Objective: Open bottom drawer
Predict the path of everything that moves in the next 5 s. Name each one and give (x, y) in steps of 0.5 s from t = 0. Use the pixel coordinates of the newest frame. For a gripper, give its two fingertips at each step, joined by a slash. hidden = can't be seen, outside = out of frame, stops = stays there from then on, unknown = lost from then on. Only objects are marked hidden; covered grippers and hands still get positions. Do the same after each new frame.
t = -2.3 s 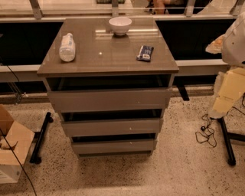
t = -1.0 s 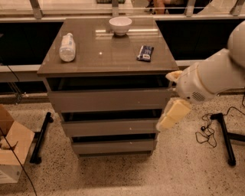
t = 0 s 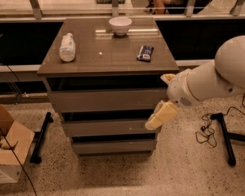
robot gripper with yellow fingers: (147, 127)/(161, 77) (131, 135)/(147, 92) (118, 136)/(137, 102) (118, 144)/(136, 111) (117, 147)/(136, 118) (120, 154)/(140, 130) (122, 155)/(142, 135) (122, 155)/(141, 137) (120, 155)/(140, 140) (119, 150)/(139, 136) (118, 147)/(138, 134)

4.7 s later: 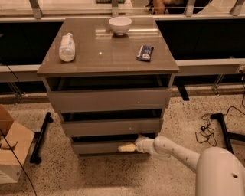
robot gripper with yellow fingers: (119, 149)/(139, 135) (118, 147)/(137, 134) (118, 146)/(137, 133) (118, 144)/(134, 134) (117, 146)/(136, 134) (117, 146)/(137, 134) (118, 146)/(137, 134) (120, 144)/(134, 135) (125, 140)/(128, 138) (121, 143)/(131, 137) (118, 145)/(134, 136)

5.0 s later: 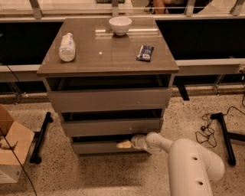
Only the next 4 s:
grey drawer: (114, 144) (114, 145) (114, 146) (114, 148) (114, 149) (114, 150) (114, 152) (114, 154) (114, 155)
robot gripper with yellow fingers: (118, 145)/(134, 136) (119, 149)/(134, 138) (121, 152)/(133, 142) (124, 153)/(131, 146) (126, 155)/(131, 148) (127, 159)/(133, 149) (126, 166)/(136, 149) (129, 173)/(137, 153) (132, 180)/(139, 157)

